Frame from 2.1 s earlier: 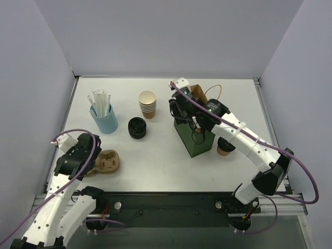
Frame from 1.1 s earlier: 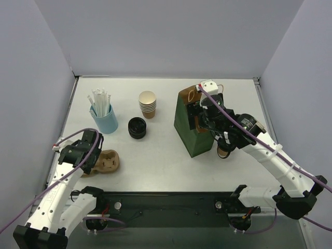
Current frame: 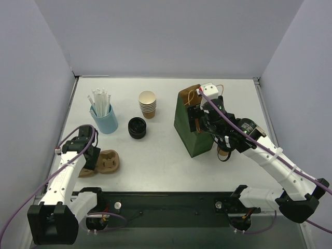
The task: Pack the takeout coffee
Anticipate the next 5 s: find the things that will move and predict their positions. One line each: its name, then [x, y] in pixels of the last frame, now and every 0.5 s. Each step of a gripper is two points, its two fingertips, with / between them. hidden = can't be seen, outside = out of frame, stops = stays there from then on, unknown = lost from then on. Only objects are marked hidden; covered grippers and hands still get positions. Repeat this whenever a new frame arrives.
green paper bag: [196, 121] [196, 121] [196, 121] [196, 121] [196, 121] [196, 121] [196, 121] [196, 120] [179, 120] [175, 120] [172, 120]
brown pulp cup carrier: [96, 161] [96, 161] [96, 162] [95, 160] [92, 150] [94, 140] [102, 126] [102, 114] [105, 107] [118, 101] [131, 95]
left gripper: [91, 169]/[94, 156] [91, 170]/[94, 157] [92, 169]/[94, 158] [91, 165]/[93, 157] [90, 154]/[92, 146] [92, 142]/[95, 135] [101, 127]/[103, 123] [102, 116]/[105, 112] [105, 109]/[108, 105] [118, 103]/[120, 99] [131, 97]/[134, 93]
right gripper: [192, 132]/[202, 131] [193, 132]/[202, 131] [193, 133]/[202, 132] [193, 133]/[202, 132] [197, 131]/[207, 129] [211, 112]/[222, 114] [214, 115]/[224, 116] [212, 115]/[216, 117] [191, 117]/[194, 121] [183, 117]/[186, 121] [176, 117]/[179, 122]

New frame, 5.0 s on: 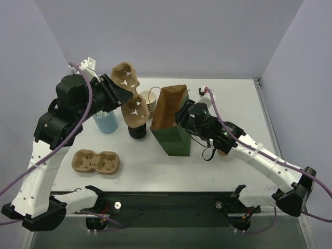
green paper bag: [172, 120] [185, 123] [186, 123] [185, 123] [185, 123] [184, 122] [182, 122] stops
brown pulp cup carrier: [130, 95] [156, 95] [176, 95] [188, 97] [190, 99] [188, 102] [186, 104] [186, 105] [185, 104] [184, 108] [184, 116]
left gripper: [130, 97]/[133, 93] [157, 97]/[159, 94] [178, 98]/[180, 94] [189, 100]/[191, 96] [190, 102]/[192, 98] [188, 104]/[190, 100] [186, 106]/[189, 101] [186, 107]/[188, 102] [186, 107]/[188, 102] [184, 108]/[186, 103] [183, 111]/[186, 107]
right gripper: [176, 117]/[178, 122] [191, 124]/[198, 129] [208, 136]/[218, 136] [213, 140]/[224, 139] [211, 136]/[222, 135] [207, 126]/[217, 127] [203, 115]/[213, 119] [200, 109]/[209, 114] [202, 106]/[206, 111] stops

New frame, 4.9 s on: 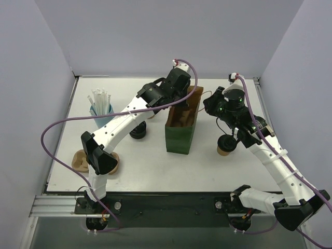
green paper bag: [183, 119] [183, 119] [184, 119] [183, 119] [182, 119] [181, 118] [183, 119] [185, 124] [183, 136] [183, 141] [183, 131]
brown pulp cup carrier: [184, 115] [183, 123] [183, 123] [183, 123] [183, 123] [182, 123] [183, 123] [187, 130] [187, 136] [187, 137] [185, 132]
left gripper: [184, 113]/[186, 108] [179, 105]/[186, 101] [157, 103]/[165, 100] [133, 117]/[142, 113] [132, 121]/[141, 117] [130, 118]/[140, 113] [129, 115]/[138, 110] [127, 106]/[136, 102] [125, 119]/[134, 115] [126, 124]/[135, 120] [128, 118]/[137, 113]
right gripper: [204, 105]/[207, 110] [203, 106]/[206, 111] [197, 110]/[207, 115] [184, 103]/[194, 108] [183, 110]/[192, 114] [187, 118]/[195, 122] [191, 118]/[196, 120] [188, 116]/[192, 119] [181, 128]/[185, 131] [177, 134]/[181, 137] [185, 126]/[188, 130]

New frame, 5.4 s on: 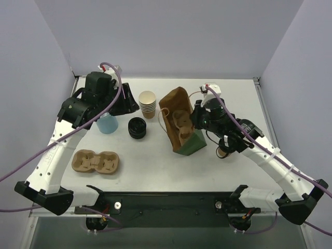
green paper bag: [182, 122] [175, 120] [174, 121] [176, 117] [178, 113] [177, 111] [178, 112] [178, 122] [182, 123] [181, 118] [181, 116]
brown pulp cup carrier: [184, 128] [173, 126] [172, 127] [173, 123] [174, 118] [173, 117] [173, 117] [173, 126] [177, 128] [178, 125] [179, 124]
left gripper: [130, 113]/[139, 108] [142, 122]/[152, 118] [153, 120]/[161, 115] [159, 117]/[165, 113] [164, 114]/[167, 112] [161, 118]/[164, 116] [157, 124]/[161, 122] [156, 133]/[159, 132] [157, 135]/[161, 134] [160, 124]/[164, 121] [161, 119]/[166, 115]
right gripper: [191, 120]/[195, 124] [189, 121]/[192, 126] [188, 121]/[191, 125] [186, 119]/[189, 124] [185, 117]/[188, 122] [185, 116]/[188, 121] [184, 118]/[187, 123] [189, 125]/[195, 130] [194, 129]/[205, 134] [199, 126]/[210, 131] [201, 125]/[212, 131]

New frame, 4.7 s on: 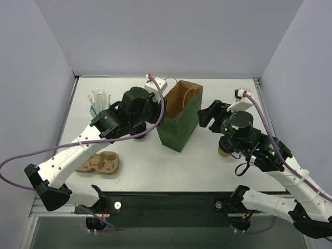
green paper bag: [180, 116] [182, 116] [183, 116] [181, 115] [178, 115] [170, 127] [170, 129] [171, 131] [172, 132] [174, 133] [174, 134]
brown pulp cup carrier: [178, 123] [179, 124] [179, 124] [179, 124] [179, 124] [170, 134] [169, 136] [169, 138] [170, 140] [173, 140] [174, 140]
left gripper: [161, 117]/[165, 115] [161, 121]/[167, 116] [159, 124]/[168, 116] [158, 122]/[166, 114] [153, 121]/[156, 118] [142, 123]/[145, 121] [142, 123]/[145, 122] [143, 124]/[146, 122] [144, 125]/[147, 123] [147, 126]/[150, 125] [147, 126]/[150, 124]
right gripper: [201, 124]/[212, 130] [201, 127]/[212, 132] [203, 130]/[214, 135] [204, 134]/[214, 138] [204, 136]/[214, 139] [203, 135]/[213, 139] [206, 134]/[216, 137] [210, 133]/[220, 136] [214, 131]/[224, 134] [220, 131]/[232, 135] [219, 136]/[236, 142]

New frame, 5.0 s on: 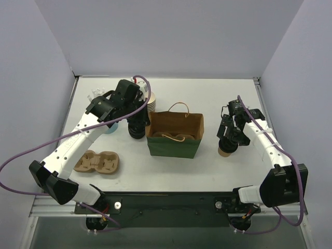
brown coffee cup with black lid: [227, 146] [226, 146] [226, 147] [227, 148] [228, 148] [226, 122] [205, 115] [189, 113] [177, 114] [166, 127] hidden
left gripper: [147, 126]/[150, 124] [147, 126]/[151, 124] [147, 125]/[151, 123] [147, 124]/[151, 122] [148, 124]/[152, 122] [149, 122]/[152, 120] [151, 117]/[154, 115] [151, 115]/[154, 113] [150, 115]/[154, 113] [150, 117]/[154, 114] [150, 125]/[154, 122]
right gripper: [219, 137]/[236, 143] [217, 137]/[234, 144] [217, 138]/[235, 145] [218, 141]/[236, 147] [219, 142]/[237, 147] [219, 118]/[235, 125] [207, 109]/[211, 126] [196, 106]/[195, 127] [185, 106]/[181, 128] [172, 120]/[167, 139] [173, 128]/[168, 146]

